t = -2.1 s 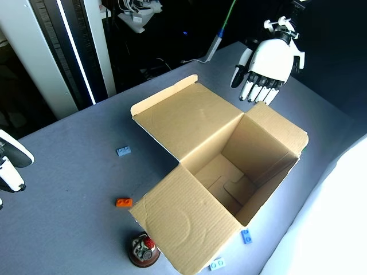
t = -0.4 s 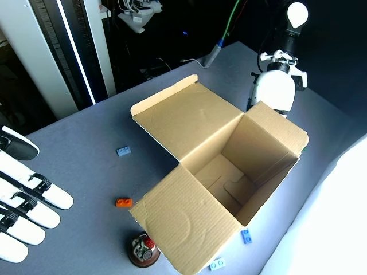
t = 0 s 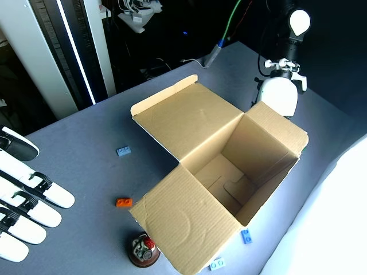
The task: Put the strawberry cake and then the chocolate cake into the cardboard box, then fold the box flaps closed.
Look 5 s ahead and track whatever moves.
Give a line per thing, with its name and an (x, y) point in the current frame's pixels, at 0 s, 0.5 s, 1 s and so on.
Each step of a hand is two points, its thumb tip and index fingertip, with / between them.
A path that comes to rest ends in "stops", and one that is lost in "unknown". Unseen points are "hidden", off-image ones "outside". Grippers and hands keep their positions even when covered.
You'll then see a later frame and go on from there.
cream cake with red stripes: hidden hidden hidden hidden hidden hidden hidden hidden (297, 104) (307, 98) (315, 91)
left robot hand: (38, 154)/(73, 203) (42, 150)/(79, 196) (45, 146)/(82, 191) (45, 146)/(81, 193) (44, 146)/(79, 194) (46, 143)/(82, 191) stops
right robot hand: (252, 120)/(258, 135) (252, 125)/(257, 139) (250, 128)/(254, 141) (250, 129)/(254, 140) (248, 129)/(252, 139) (252, 127)/(256, 137) (263, 117)/(270, 130) (274, 107)/(283, 121) (283, 105)/(291, 118) (292, 103)/(299, 115) (298, 100)/(304, 111)

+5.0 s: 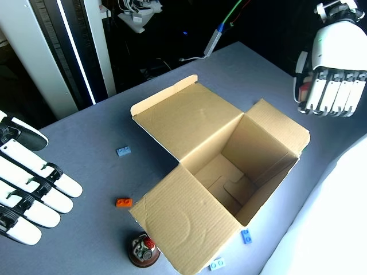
cream cake with red stripes: (315, 91) (294, 95) (284, 102) (267, 121) (263, 137) (262, 143) (250, 155) (231, 171) (218, 172) stops
left robot hand: (48, 143)/(81, 192) (46, 144)/(79, 193) (46, 144)/(80, 193) (48, 143)/(83, 191) (50, 143)/(85, 190) (52, 144)/(89, 188) (53, 143)/(90, 187) (55, 145)/(90, 194) (60, 166)/(93, 232) (78, 201)/(123, 267) (111, 213)/(153, 274)
right robot hand: (298, 100)/(304, 111) (277, 102)/(278, 117) (265, 107)/(258, 126) (246, 126)/(231, 145) (244, 140)/(230, 162) (244, 145)/(231, 168) (238, 142)/(226, 178) (233, 135)/(229, 190) (250, 123)/(274, 187) (270, 103)/(310, 158) (272, 86)/(307, 132)

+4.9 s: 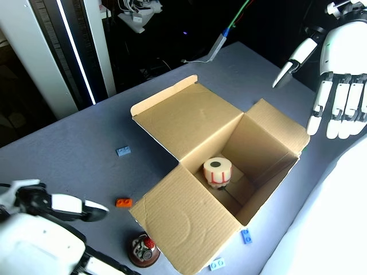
chocolate cake with red berry: (144, 250) (144, 250) (144, 250) (144, 250) (144, 250) (138, 241) (115, 246) (73, 265) (95, 246) (154, 198) hidden
left robot hand: (108, 211)/(150, 274) (125, 222)/(162, 274) (142, 223)/(176, 274) (146, 218)/(184, 274) (146, 221)/(183, 274) (141, 228)/(157, 252) (118, 233)/(136, 257) (84, 247)/(108, 274) (110, 223)/(154, 263) (168, 181)/(214, 209) (201, 158)/(234, 174)
right robot hand: (274, 87)/(310, 134) (262, 81)/(292, 124) (251, 79)/(276, 116) (239, 76)/(261, 111) (236, 78)/(257, 113) (237, 81)/(259, 115) (235, 83)/(257, 117) (235, 84)/(257, 117) (235, 84)/(257, 117) stops

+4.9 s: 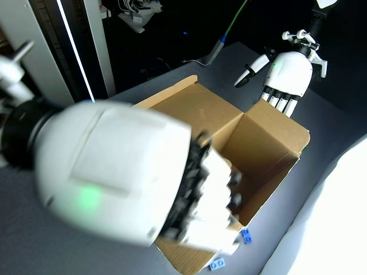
left robot hand: (198, 160)/(232, 179) (212, 149)/(241, 157) (224, 143)/(248, 143) (228, 158)/(251, 160) (223, 153)/(278, 163) (207, 151)/(285, 174) (189, 152)/(276, 201) (153, 176)/(227, 274) (117, 196)/(163, 274) (95, 216)/(137, 269) (109, 196)/(149, 239)
right robot hand: (235, 87)/(257, 119) (235, 87)/(257, 119) (236, 87)/(257, 119) (235, 87)/(257, 119) (235, 87)/(257, 119) (236, 87)/(259, 119) (243, 88)/(266, 119) (252, 86)/(279, 119) (258, 80)/(289, 119) (250, 78)/(275, 122) (233, 85)/(251, 130)

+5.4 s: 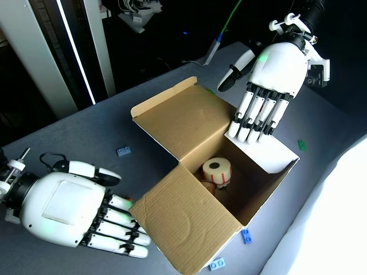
cardboard box with flaps: (215, 171) (214, 171) (216, 162) (217, 159) (217, 158) (217, 158) (217, 158) (217, 158) (216, 151) (230, 162) (237, 175)
left robot hand: (121, 179)/(158, 215) (136, 176)/(177, 222) (150, 159)/(196, 220) (177, 152)/(230, 205) (196, 153)/(252, 194) (201, 156)/(253, 192) (175, 173)/(228, 225) (140, 193)/(198, 267) (45, 252)/(64, 274) (23, 250)/(31, 274) (25, 241)/(32, 274)
right robot hand: (219, 90)/(231, 136) (219, 92)/(232, 138) (240, 88)/(263, 134) (252, 87)/(275, 131) (250, 83)/(267, 125) (235, 77)/(243, 115) (217, 74)/(223, 108) (199, 71)/(202, 101) (192, 64)/(201, 95) (204, 62)/(215, 103) (218, 78)/(235, 126)

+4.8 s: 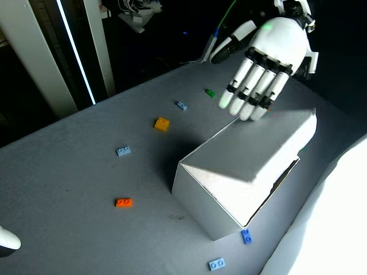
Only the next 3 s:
left robot hand: (20, 244)/(26, 274) (28, 237)/(36, 274) (31, 233)/(40, 274) (33, 228)/(43, 274) (40, 220)/(48, 274) (37, 225)/(20, 274) (32, 231)/(13, 270)
right robot hand: (211, 61)/(221, 108) (223, 92)/(245, 140) (228, 105)/(256, 153) (235, 98)/(263, 145) (250, 84)/(278, 128) (241, 82)/(252, 100) (235, 75)/(240, 87)

